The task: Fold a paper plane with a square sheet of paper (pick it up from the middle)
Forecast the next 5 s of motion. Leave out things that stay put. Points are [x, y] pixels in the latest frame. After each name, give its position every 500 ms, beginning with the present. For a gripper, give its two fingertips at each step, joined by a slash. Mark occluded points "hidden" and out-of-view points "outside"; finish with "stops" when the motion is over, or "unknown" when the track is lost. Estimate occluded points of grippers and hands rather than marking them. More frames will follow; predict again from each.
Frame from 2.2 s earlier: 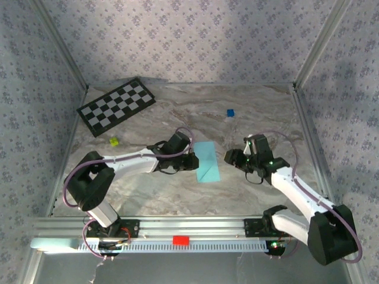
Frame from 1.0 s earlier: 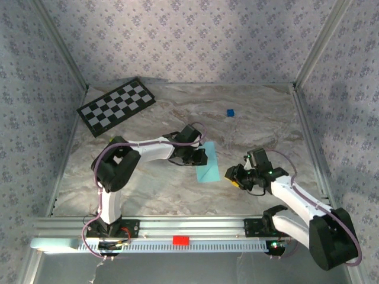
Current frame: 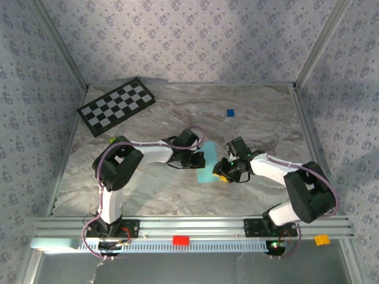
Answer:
light blue folded paper: [207, 162] [205, 161] [206, 162] [206, 162] [206, 162] [206, 162] [207, 161] [216, 155] [229, 148] [229, 150] [211, 158]
robot's left gripper: [204, 167]/[204, 167] [204, 167]/[204, 167] [204, 167]/[204, 167] [204, 167]/[204, 167] [204, 167]/[204, 167] [204, 167]/[204, 167] [203, 167]/[204, 167] [195, 149]/[200, 149] [171, 156]/[177, 155] [156, 157]/[161, 155] [145, 158]/[150, 156]
robot's right gripper: [214, 174]/[220, 178] [209, 167]/[216, 172] [209, 161]/[215, 166] [211, 159]/[215, 163] [212, 161]/[215, 163] [213, 161]/[214, 162] [213, 161]/[213, 161] [223, 151]/[223, 151] [232, 145]/[232, 145] [228, 146]/[228, 146] [207, 156]/[207, 156]

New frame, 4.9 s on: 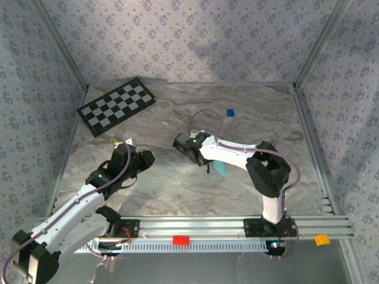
light blue folded paper: [215, 157] [194, 161] [190, 161] stops
robot's left gripper: [147, 158]/[152, 155] [142, 160]/[147, 156] [150, 164]/[157, 161] [165, 161]/[171, 158] [169, 160]/[175, 157] [177, 163]/[181, 161] [178, 166]/[182, 163] [179, 166]/[183, 164] [182, 163]/[186, 161] [182, 163]/[187, 159] [183, 159]/[189, 155]
robot's right gripper: [213, 154]/[213, 154] [185, 161]/[188, 160] [189, 155]/[194, 156] [200, 161]/[201, 162] [198, 165]/[198, 166] stops

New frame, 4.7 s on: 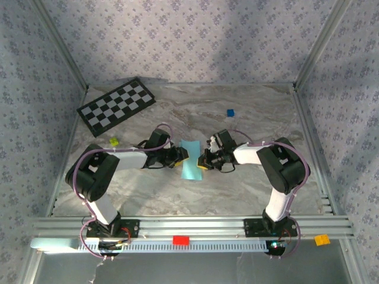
robot's left gripper: [183, 161]/[188, 157] [183, 158]/[188, 155] [182, 163]/[184, 162] stops
robot's right gripper: [198, 165]/[198, 165] [198, 165]/[198, 165] [198, 165]/[198, 165] [198, 159]/[204, 161] [182, 182]/[189, 175] [181, 180]/[187, 170] [181, 176]/[187, 168] [182, 176]/[186, 170] [184, 173]/[185, 172] stops

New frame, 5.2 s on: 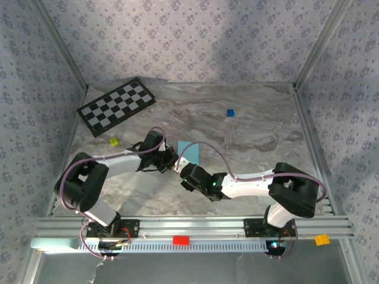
robot's left gripper: [181, 163]/[181, 163] [180, 164]/[180, 163] [173, 162]/[180, 157] [171, 157]/[175, 154] [176, 154]/[179, 152] [183, 151]/[184, 149] [183, 158]/[184, 157] stops

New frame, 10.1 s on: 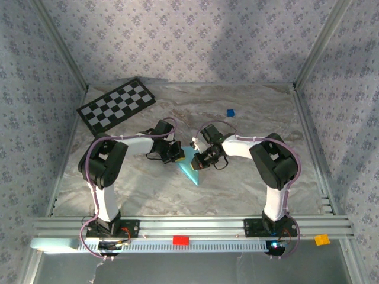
robot's left gripper: [184, 158]/[184, 158] [183, 155]/[184, 154] [179, 151]/[181, 150] [184, 146]/[186, 145] [186, 152]/[187, 152] stops

